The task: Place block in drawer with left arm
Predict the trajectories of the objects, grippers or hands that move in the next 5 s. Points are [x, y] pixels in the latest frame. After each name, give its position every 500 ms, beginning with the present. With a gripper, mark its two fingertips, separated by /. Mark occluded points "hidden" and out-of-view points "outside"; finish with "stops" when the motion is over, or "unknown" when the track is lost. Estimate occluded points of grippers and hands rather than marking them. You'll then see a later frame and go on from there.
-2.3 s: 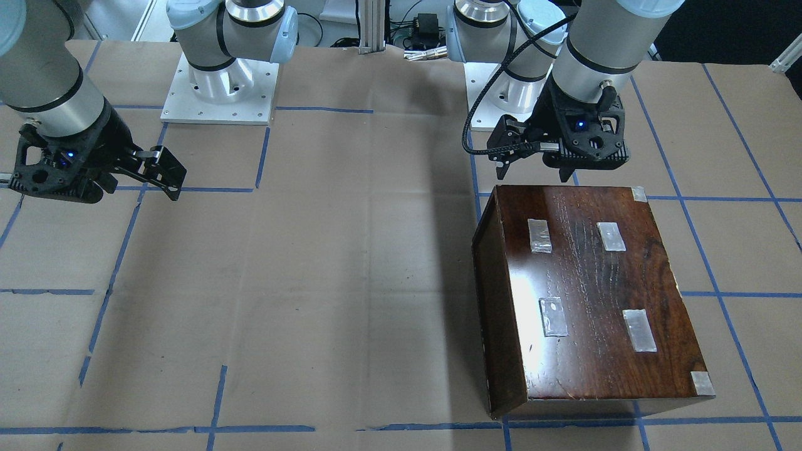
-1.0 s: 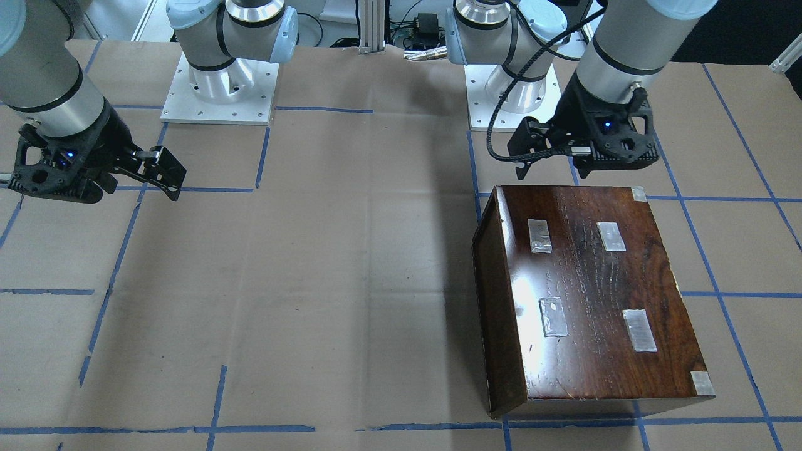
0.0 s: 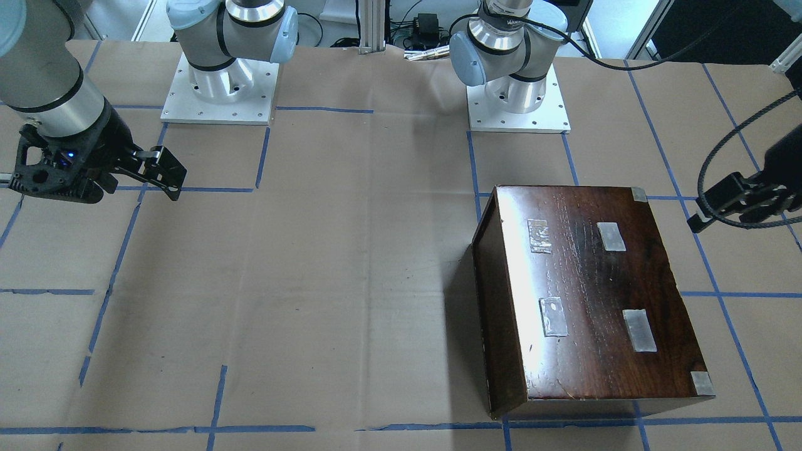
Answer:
light wooden drawer: [599, 297] [599, 297] [599, 297] [599, 297] [599, 297] [599, 297] [599, 297] [610, 297] [622, 297] [634, 297] [651, 296]
robot's left gripper: [737, 223]/[689, 226] [761, 247]/[718, 242] [742, 262]/[702, 255] [723, 278]/[686, 271] [712, 293]/[676, 286] [704, 302]/[669, 295] [708, 303]/[673, 296] [720, 304]/[683, 296] [736, 303]/[701, 296] [758, 302]/[723, 297] [776, 300]/[739, 295]

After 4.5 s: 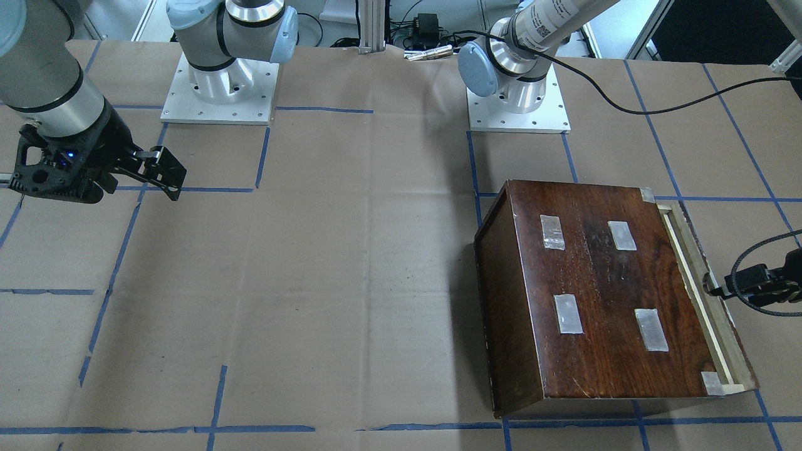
light wooden drawer: [633, 297] [650, 296] [663, 296] [669, 296] stops
robot's left gripper: [755, 302]/[720, 297] [776, 300]/[739, 295] [786, 297]/[748, 292] outside/[771, 288] outside outside outside outside outside outside outside

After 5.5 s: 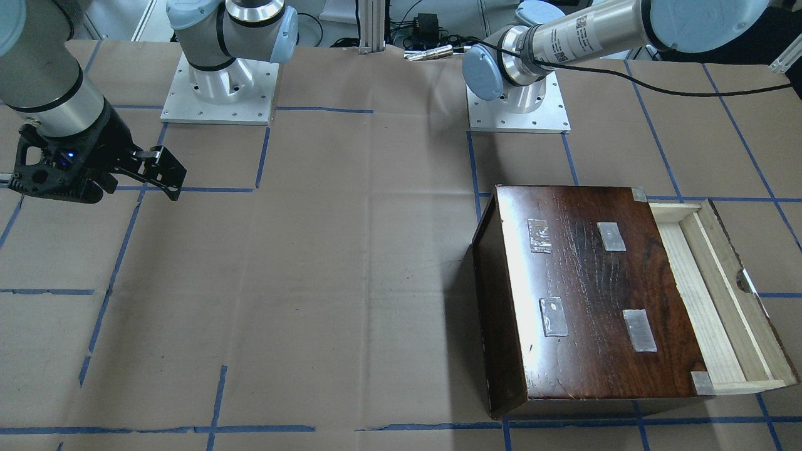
yellow block: hidden hidden hidden [709, 237] [700, 243] [689, 250] [678, 256] stops
robot's left gripper: outside outside [774, 235]/[749, 236] [722, 231]/[696, 232] [699, 245]/[673, 247] [688, 254]/[662, 256] [717, 249]/[671, 253] [733, 228]/[684, 231] [688, 198]/[637, 201] [617, 177]/[564, 180] [564, 165]/[510, 167]

